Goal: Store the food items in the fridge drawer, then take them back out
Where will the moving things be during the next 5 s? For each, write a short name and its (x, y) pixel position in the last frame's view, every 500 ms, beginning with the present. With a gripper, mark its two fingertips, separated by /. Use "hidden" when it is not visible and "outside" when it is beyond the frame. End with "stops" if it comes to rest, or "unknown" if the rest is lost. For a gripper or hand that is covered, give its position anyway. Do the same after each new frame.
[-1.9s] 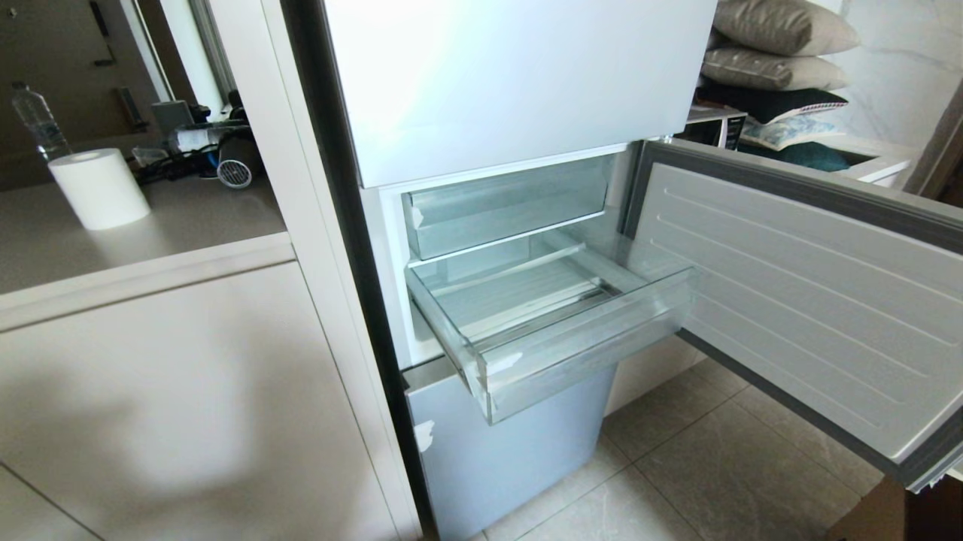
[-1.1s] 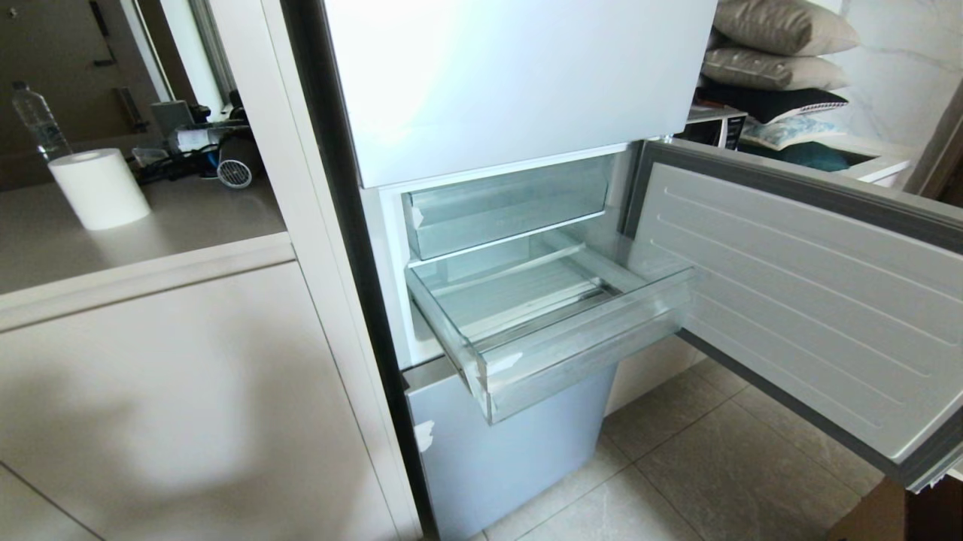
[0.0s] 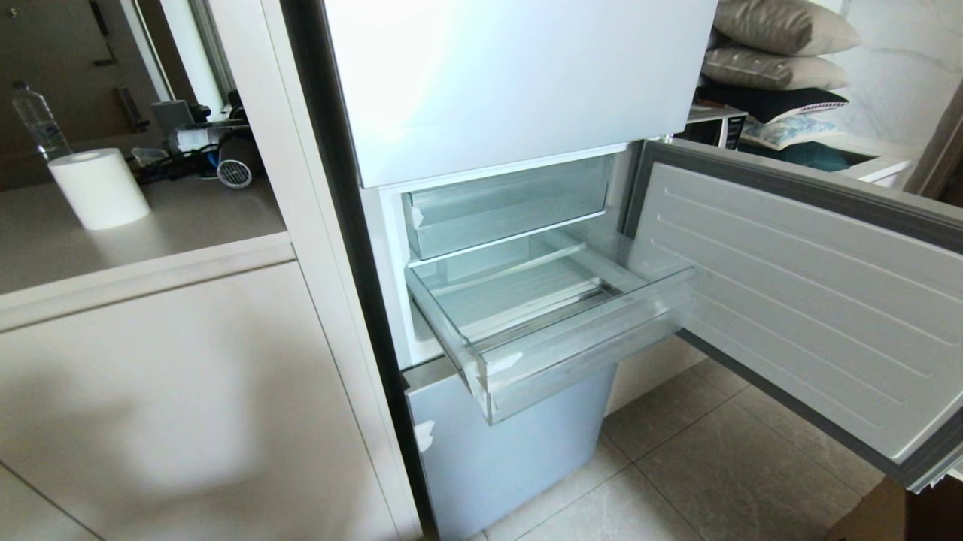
red apple: hidden hidden (901, 445) (823, 378) (692, 266) (630, 248) (603, 254) (564, 275) (507, 311) (495, 336) (503, 352)
robot's right gripper: outside outside (947, 463)/outside (761, 354)/(797, 354) (664, 267)/(696, 269) (606, 245)/(635, 246) (572, 255)/(601, 250) (560, 266)/(594, 259) (564, 263)/(604, 256) (635, 257)/(667, 251) (863, 348)/(865, 347)

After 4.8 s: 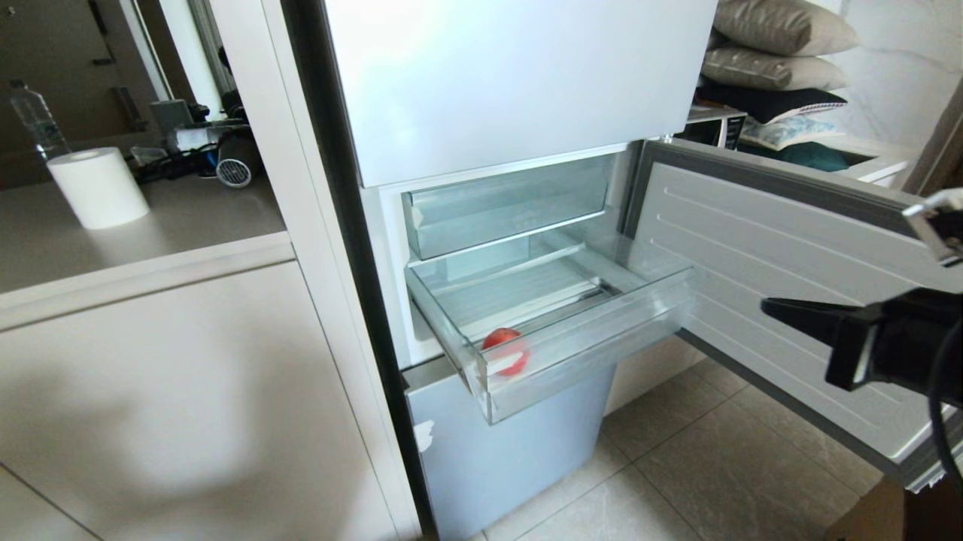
robot's right gripper: (767, 301)/(770, 300) outside outside outside outside outside outside outside outside outside outside

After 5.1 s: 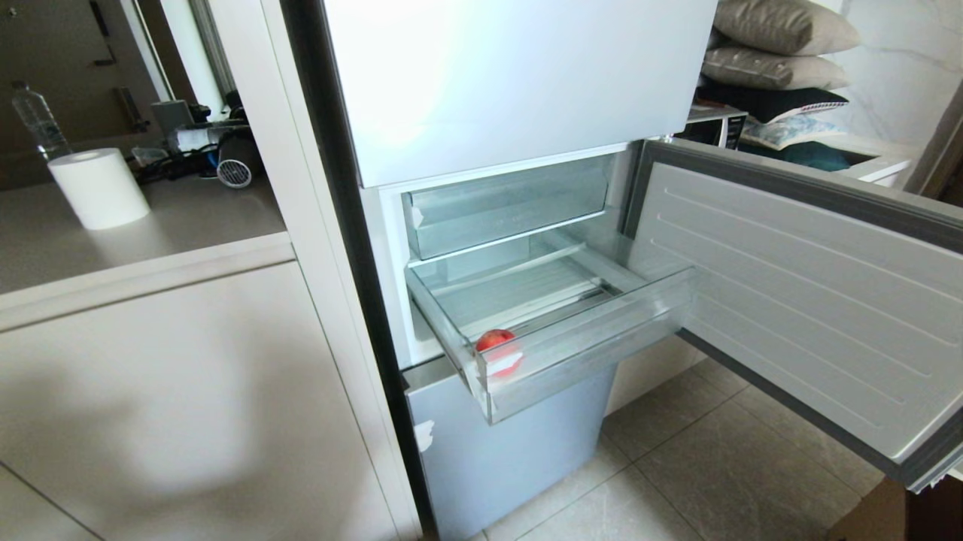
small orange pumpkin: hidden hidden hidden hidden hidden hidden hidden (899, 441) (787, 349) (675, 257) (620, 245)
robot's right gripper: outside outside outside outside outside outside outside (850, 430)/(919, 437) (752, 286)/(806, 286) (647, 242)/(685, 238) (574, 250)/(608, 243)

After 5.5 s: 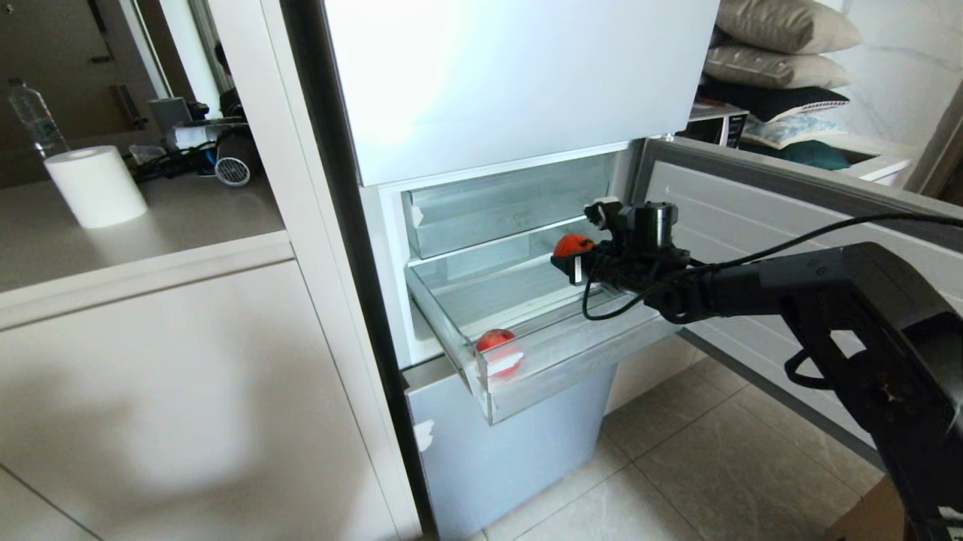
red apple: (498, 353) (498, 353) (498, 353) (498, 353) (498, 353) (497, 352) (477, 326) (453, 297) (447, 292) stops
small orange pumpkin: (576, 254) (572, 299) (576, 301) (576, 301) (576, 301) (575, 300) (553, 284) (526, 264) (521, 261) stops
clear plastic fridge drawer: (543, 317) (543, 317) (543, 317) (543, 317) (543, 317) (542, 316) (526, 299) (511, 281) (507, 276) stops
robot's right gripper: (556, 255)/(590, 248) (550, 263)/(591, 255) (575, 261)/(604, 256) (663, 325)/(665, 325) (652, 373)/(653, 373) (610, 357)/(611, 357) (566, 317)/(567, 317) (543, 295)/(544, 295) (533, 295)/(534, 295) (531, 301)/(532, 301) (540, 283)/(541, 283)

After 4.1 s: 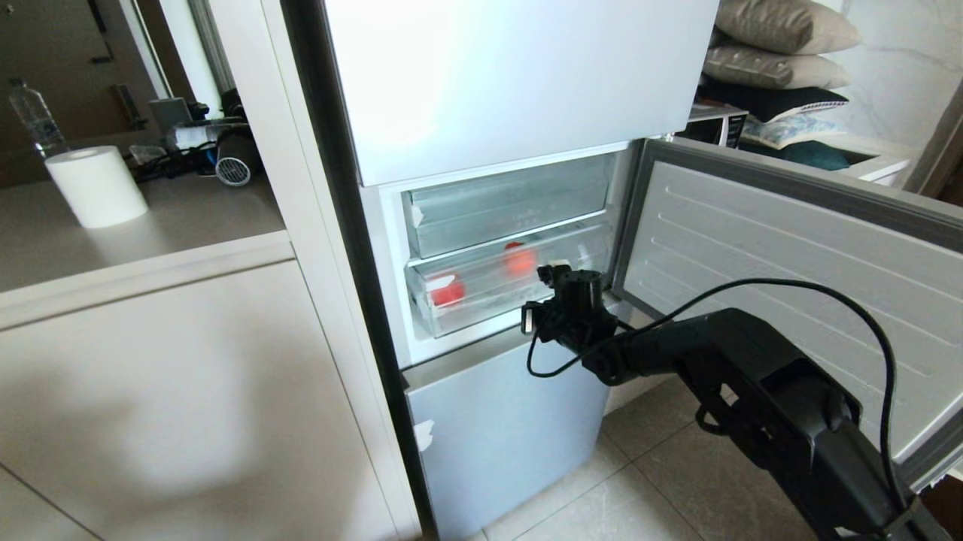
robot's right gripper: (530, 300)/(531, 300) (532, 297)/(533, 297) (544, 281)/(545, 281) (559, 268)/(560, 268) (712, 228)/(714, 227) outside outside outside outside stops

